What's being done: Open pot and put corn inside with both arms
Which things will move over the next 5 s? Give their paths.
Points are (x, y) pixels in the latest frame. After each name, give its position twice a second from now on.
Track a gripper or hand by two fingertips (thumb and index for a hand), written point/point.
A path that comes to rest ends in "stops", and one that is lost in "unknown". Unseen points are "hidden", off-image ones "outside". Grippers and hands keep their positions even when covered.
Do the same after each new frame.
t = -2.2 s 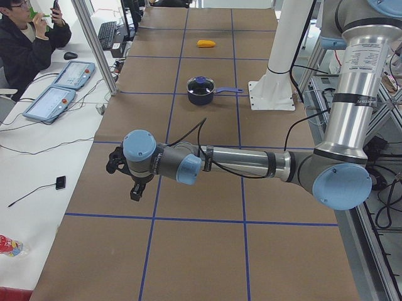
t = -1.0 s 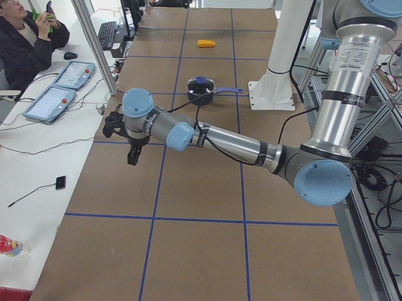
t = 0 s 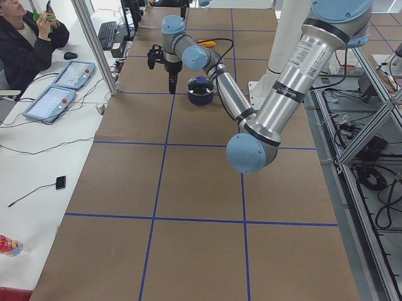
glass lid with blue knob: (200, 85) (200, 85) (200, 85) (200, 85) (200, 85) (200, 85) (197, 87) (193, 90) (190, 99) (186, 119) (183, 139)
green-handled reacher tool: (40, 18) (32, 22) (28, 29) (33, 39) (37, 47) (41, 50) (42, 51) stops
hand on the left: (45, 15)/(51, 14) (37, 24)/(44, 24) (31, 35)/(38, 36) (30, 52)/(37, 55) (30, 62)/(37, 66) (32, 65)/(39, 69) (34, 66)/(40, 70) (36, 67)/(42, 71) stops
hand on the right: (51, 11)/(46, 14) (52, 12)/(46, 16) (52, 12)/(45, 17) (48, 12)/(41, 17) (46, 12)/(39, 17) (46, 11)/(38, 16) (47, 10)/(39, 15) stops
robot's left gripper: (183, 86)/(184, 73) (195, 82)/(195, 70) (199, 79)/(198, 68) (199, 84)/(198, 74) (198, 86)/(197, 76) (198, 85)/(197, 78) (198, 81)/(198, 75) (194, 80)/(195, 73) (184, 97)/(186, 90) (178, 124)/(182, 116) (178, 140)/(182, 131)
robot's right gripper: (186, 29)/(186, 25) (191, 37)/(191, 32) (196, 36)/(196, 32) (197, 36)/(197, 31) (197, 36)/(197, 31) (197, 36)/(197, 31) (198, 37)/(198, 32) (201, 42)/(201, 37) (204, 47)/(204, 41) (206, 48)/(205, 43) (206, 47)/(206, 44)

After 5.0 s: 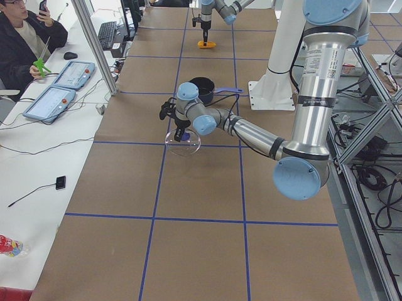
glass lid with blue knob: (183, 141) (183, 147) (183, 157) (183, 165) stops
yellow corn cob: (206, 44) (204, 42) (199, 38) (196, 36) (199, 45) (203, 56) (205, 71) (207, 77) (206, 80) (203, 83) (200, 89)
robot's left gripper: (178, 141)/(182, 133) (179, 148)/(183, 139) (179, 161)/(183, 152) (178, 165)/(183, 155) (175, 163)/(182, 149) (172, 141)/(177, 126) (169, 130)/(174, 114) (150, 141)/(158, 125) (140, 156)/(150, 138) (137, 161)/(148, 143) (137, 163)/(148, 144)
robot's right gripper: (206, 47)/(206, 44) (204, 44)/(204, 42) (196, 39)/(196, 37) (194, 37)/(194, 34) (197, 47)/(199, 44) (201, 61)/(203, 58) (203, 73)/(205, 70) (206, 81)/(207, 77) (204, 85)/(206, 81) (201, 86)/(202, 82) (198, 88)/(200, 84)

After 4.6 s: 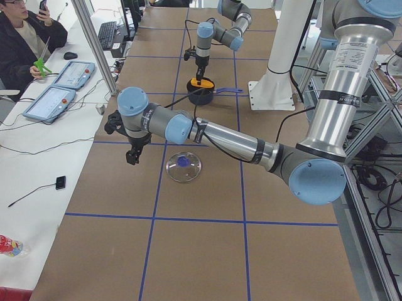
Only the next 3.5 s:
yellow corn cob: (202, 83) (199, 91) stops
robot's left gripper: (137, 162)/(148, 144) (137, 163)/(148, 144) (135, 168)/(147, 150) (131, 178)/(143, 159) (129, 188)/(142, 167) (129, 199)/(141, 178) (135, 213)/(147, 190) (152, 232)/(162, 208)
robot's right gripper: (199, 87)/(201, 83) (197, 88)/(199, 83) (186, 76)/(188, 69) (172, 42)/(173, 37) (173, 16)/(172, 11) (182, 5)/outside (187, 4)/outside (188, 4)/outside

